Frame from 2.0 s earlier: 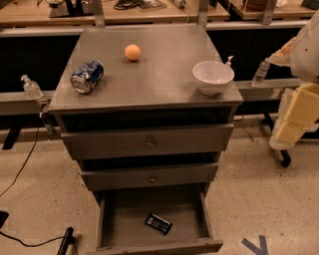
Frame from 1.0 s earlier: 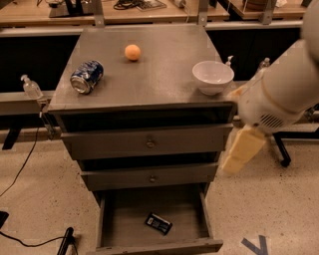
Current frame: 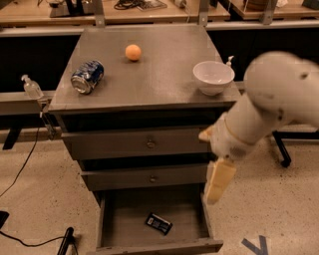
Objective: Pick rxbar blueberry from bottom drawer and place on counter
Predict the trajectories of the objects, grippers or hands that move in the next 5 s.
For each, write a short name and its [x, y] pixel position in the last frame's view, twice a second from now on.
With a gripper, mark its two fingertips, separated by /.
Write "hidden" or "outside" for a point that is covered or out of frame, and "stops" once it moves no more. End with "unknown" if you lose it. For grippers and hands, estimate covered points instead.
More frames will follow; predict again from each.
robot gripper: [199, 136]/[208, 203] [193, 148]/[201, 212] [188, 160]/[194, 221] [181, 165]/[184, 222] [169, 153]/[166, 207] [166, 154]/[163, 204] [167, 157]/[162, 206] [170, 172]/[165, 218] [171, 187]/[165, 229] [172, 197]/[164, 234] [171, 204]/[160, 234]

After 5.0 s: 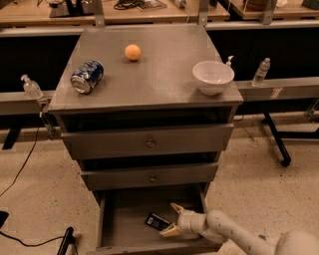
dark blue rxbar snack bar: [159, 224] [159, 224] [159, 224] [159, 224] [161, 223] [162, 222] [164, 218] [162, 217] stops
robot gripper: [171, 204]/[160, 234] [164, 204]/[154, 232] [159, 206]/[150, 230] [155, 214]/[152, 224] [156, 216]/[155, 221] [157, 214]/[157, 219] [160, 209]/[160, 212] [159, 203]/[158, 207] [159, 203]/[159, 207] [162, 204]/[160, 212] [168, 200]/[159, 224]

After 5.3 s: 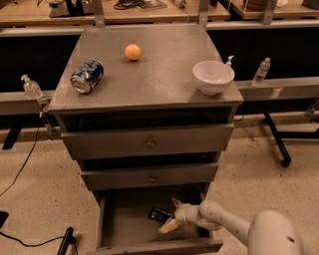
dark blue rxbar snack bar: [161, 217] [161, 217] [161, 217] [161, 217] [160, 219] [160, 208] [159, 199] [155, 204] [151, 202] [150, 193] [153, 176]
robot gripper: [172, 198]/[159, 231] [170, 202]/[160, 230] [169, 207]/[160, 230] [167, 211]/[161, 228] [165, 214]/[161, 227] [165, 203]/[161, 216] [163, 193]/[161, 207] [161, 197]/[161, 213] [157, 194]/[159, 211] [156, 183]/[158, 201] [159, 166]/[162, 183]

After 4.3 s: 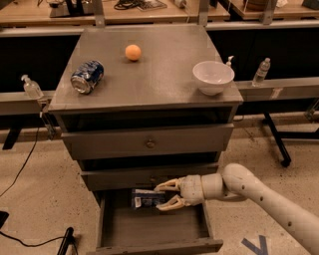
dark blue rxbar snack bar: [149, 199] [152, 182] [155, 165] [157, 154] [157, 152] [151, 142] [144, 125] [139, 106] [137, 90] [141, 80] [143, 73]
robot gripper: [155, 189]/[157, 207] [158, 172]/[161, 189] [161, 154]/[164, 171] [163, 142]/[167, 159] [162, 140]/[167, 158] [156, 129]/[162, 146] [148, 111]/[156, 128] [142, 92]/[150, 109] [141, 78]/[147, 94] [146, 67]/[149, 85] [149, 63]/[149, 80]

